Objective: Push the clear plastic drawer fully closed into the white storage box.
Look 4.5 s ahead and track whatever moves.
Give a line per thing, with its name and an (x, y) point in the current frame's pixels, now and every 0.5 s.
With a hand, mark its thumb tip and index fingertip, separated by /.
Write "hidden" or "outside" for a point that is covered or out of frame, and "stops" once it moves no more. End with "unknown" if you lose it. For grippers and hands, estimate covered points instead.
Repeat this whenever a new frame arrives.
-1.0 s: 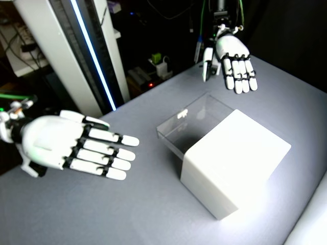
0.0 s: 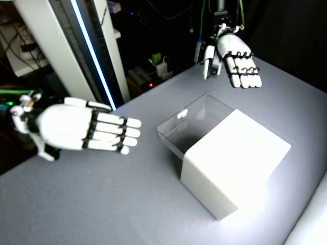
clear plastic drawer: (201, 133) (201, 133) (201, 133) (201, 133) (208, 138) (217, 145) (227, 153) (230, 155) stops
left white robot hand: (111, 109)/(141, 124) (125, 103)/(156, 114) (139, 97)/(172, 104) (145, 95)/(179, 98) (150, 97)/(185, 100) (153, 104)/(192, 107) (162, 109)/(202, 115) (158, 107)/(197, 114) (136, 108)/(172, 118) (115, 121)/(143, 142)
right white robot hand: (205, 79)/(237, 87) (208, 80)/(239, 86) (211, 81)/(242, 85) (209, 77)/(244, 84) (213, 78)/(245, 82) (214, 78)/(246, 82) (214, 78)/(246, 81) (214, 77)/(246, 81) (215, 76)/(248, 77) (216, 73)/(251, 73)

